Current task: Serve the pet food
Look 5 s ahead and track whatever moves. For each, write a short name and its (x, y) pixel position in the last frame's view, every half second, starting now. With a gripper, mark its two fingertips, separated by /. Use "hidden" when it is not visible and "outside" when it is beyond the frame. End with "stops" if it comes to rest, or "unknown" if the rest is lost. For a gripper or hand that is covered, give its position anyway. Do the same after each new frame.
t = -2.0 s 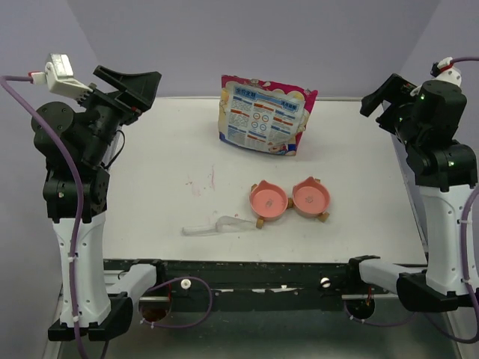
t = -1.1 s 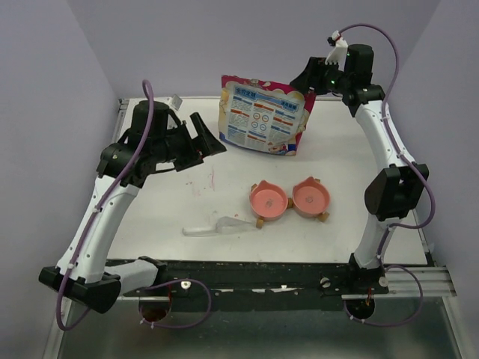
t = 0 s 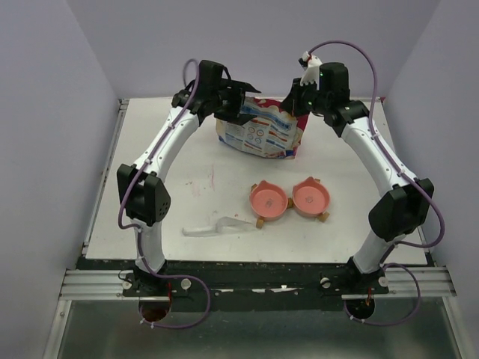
robot's left gripper: (255, 115)/(259, 94) (256, 99)/(256, 96) (256, 96)/(256, 96) (255, 97)/(255, 97) (255, 101)/(255, 101) (254, 100)/(254, 100) (237, 109)/(243, 92) (229, 102)/(231, 93) (258, 117)/(260, 109) (263, 115)/(265, 109) (267, 118)/(270, 110)
robot's right gripper: (280, 106)/(280, 106) (279, 104)/(279, 104) (266, 104)/(279, 105) (267, 100)/(282, 100) (272, 108)/(279, 108) (273, 113)/(273, 113) stops

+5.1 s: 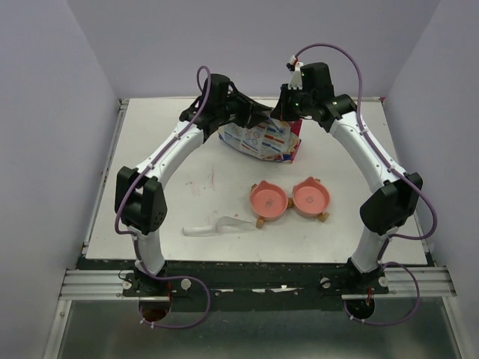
robot's left gripper: (268, 117)/(270, 110) (270, 111)/(272, 106) (268, 115)/(270, 111) (267, 117)/(271, 108) (267, 117)/(271, 105) (271, 104)/(274, 95) (273, 112)/(274, 107) (271, 119)/(274, 110) (270, 118)/(274, 107) (272, 114)/(274, 108) (272, 112)/(272, 112)
robot's right gripper: (271, 116)/(271, 116) (271, 116)/(271, 116) (270, 116)/(270, 116) (268, 112)/(275, 112) (276, 104)/(284, 104) (283, 101)/(288, 102) (281, 109)/(282, 110) (279, 113)/(280, 113) (279, 114)/(279, 114) (276, 115)/(277, 115) (275, 115)/(278, 115)

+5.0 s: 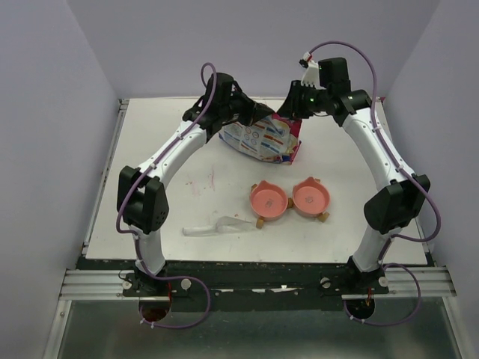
robot's left gripper: (272, 112)/(272, 112) (271, 114)/(271, 114) (267, 124)/(267, 124) (254, 124)/(259, 106) (225, 107)/(226, 94) (221, 99)/(222, 91) (227, 100)/(228, 94) (229, 96)/(230, 91) (230, 97)/(230, 93) stops
robot's right gripper: (275, 115)/(278, 115) (274, 113)/(279, 113) (273, 112)/(277, 112) (272, 120)/(272, 120) (270, 121)/(270, 121) (270, 121)/(270, 121) (270, 121)/(270, 121) (270, 121)/(270, 121) (270, 121)/(270, 121) (270, 121)/(270, 121) (265, 122)/(265, 122)

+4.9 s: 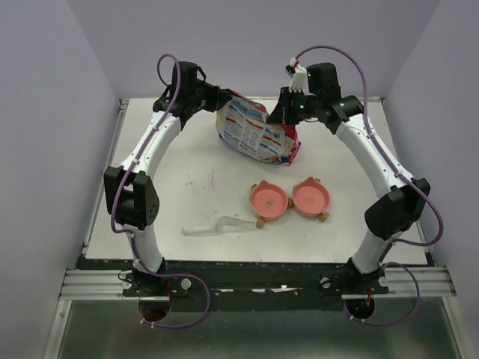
robot's left gripper: (231, 97)/(232, 94) (231, 103)/(231, 103) (229, 107)/(229, 107) (228, 111)/(228, 111) (228, 112)/(228, 112) (225, 110)/(225, 110) (224, 110)/(224, 110) (224, 112)/(228, 103) (249, 136)/(258, 120) (255, 131)/(260, 123) (253, 133)/(253, 133)
robot's right gripper: (266, 122)/(266, 122) (246, 102)/(257, 99) (235, 105)/(246, 99) (240, 109)/(249, 104) (239, 104)/(251, 97) (253, 110)/(262, 105) (271, 124)/(276, 121) (274, 125)/(274, 125) (269, 129)/(269, 129) (269, 129)/(269, 129) (258, 122)/(265, 120)

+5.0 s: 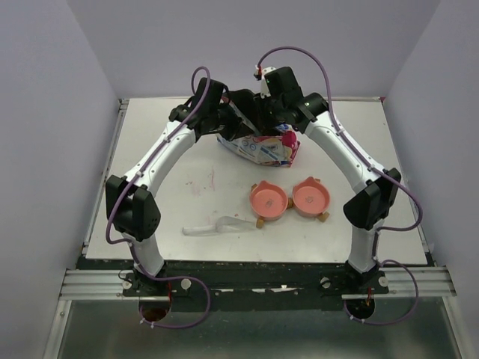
pink printed pet food bag: (258, 129) (260, 129) (262, 128) (285, 120) (278, 129) (274, 130) stops
clear plastic scoop: (221, 227) (221, 227) (221, 227) (221, 227) (221, 227) (221, 227) (221, 227) (221, 227) (219, 228) (214, 219) (208, 203)
robot's left gripper: (253, 133)/(253, 133) (250, 139)/(250, 139) (250, 136)/(250, 136) (271, 108)/(271, 108) (249, 134)/(249, 134) (228, 141)/(244, 133) (215, 197)/(235, 195) (217, 210)/(238, 218) (218, 217)/(237, 225) (217, 216)/(233, 223) (208, 194)/(220, 196)
robot's right gripper: (258, 123)/(265, 120) (255, 113)/(261, 110) (268, 96)/(268, 96) (300, 81)/(300, 81) (276, 100)/(276, 100) (272, 104)/(272, 104) stops

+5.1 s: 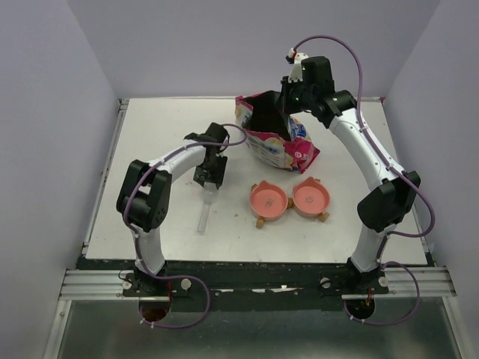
clear plastic scoop: (207, 200) (208, 174) (208, 174) (209, 174) (217, 180) (219, 173) (218, 171) stops
robot's left gripper: (206, 186)/(218, 188) (194, 174)/(214, 175) (205, 181)/(215, 182) (209, 185)/(214, 186) (223, 189)/(223, 189) (228, 178)/(228, 178) (221, 181)/(221, 181) (218, 186)/(220, 184) (220, 179)/(220, 179) (223, 177)/(223, 176) (216, 186)/(220, 179)

